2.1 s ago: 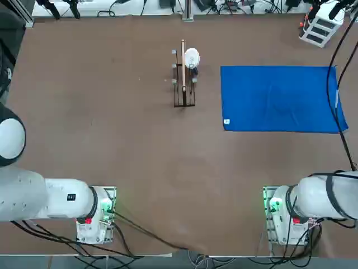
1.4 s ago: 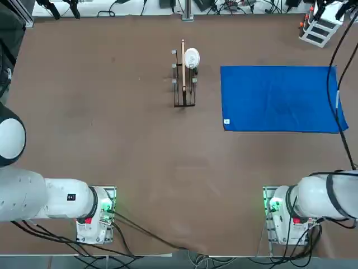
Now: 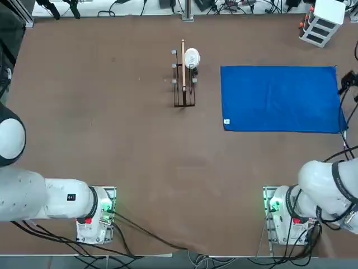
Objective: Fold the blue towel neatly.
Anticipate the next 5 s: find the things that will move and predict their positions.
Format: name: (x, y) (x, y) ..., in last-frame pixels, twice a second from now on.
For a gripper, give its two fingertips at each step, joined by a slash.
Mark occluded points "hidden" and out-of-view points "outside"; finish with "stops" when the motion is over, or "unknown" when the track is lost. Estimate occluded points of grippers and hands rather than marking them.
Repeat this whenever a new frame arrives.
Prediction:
blue towel: (281, 99) (281, 99) (281, 99) (281, 99) (281, 99) (281, 99) (281, 98) (275, 98) (269, 97) (263, 97) (257, 97)
right gripper: (340, 94)/(356, 101) (338, 112)/(353, 120) (337, 118)/(352, 126) (337, 123)/(350, 132) (340, 126)/(347, 131) (343, 127)/(346, 128) (343, 113)/(345, 114) (322, 101)/(324, 102) (301, 89)/(303, 89) (280, 81)/(282, 81) (258, 86)/(261, 87)

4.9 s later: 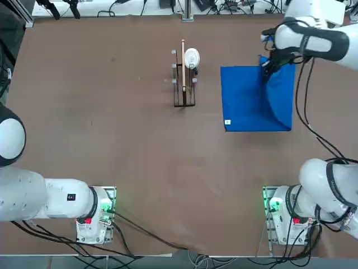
blue towel: (258, 97) (255, 98) (252, 99) stops
right gripper: (263, 84)/(265, 85) (245, 92)/(247, 93) (234, 101)/(236, 102) (231, 109)/(233, 109) (228, 115)/(230, 115) (226, 120)/(228, 120) (224, 121)/(228, 121) (219, 120)/(230, 118) (220, 101)/(234, 101) (226, 77)/(240, 81) (227, 62)/(239, 70)

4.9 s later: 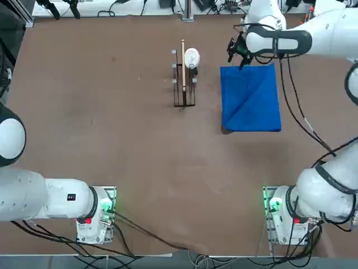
right gripper: (229, 62)/(241, 69) (222, 62)/(233, 70) (223, 66)/(232, 74) (225, 69)/(232, 77) (226, 72)/(232, 79) (227, 75)/(230, 79) (227, 75)/(229, 77) (225, 72)/(227, 73) (223, 68)/(224, 69) (220, 65)/(222, 67) (219, 65)/(221, 67)

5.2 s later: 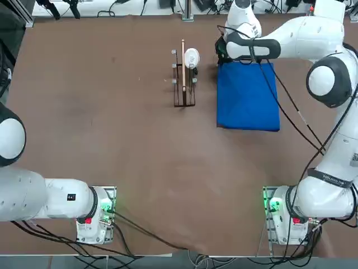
right gripper: (219, 65)/(221, 67) (218, 63)/(220, 64) (219, 55)/(226, 60) (220, 47)/(232, 55) (233, 31)/(247, 37) (254, 18)/(270, 20) (266, 14)/(283, 15) (274, 14)/(292, 14) (287, 13)/(306, 13) (296, 14)/(315, 14) (302, 16)/(323, 15)

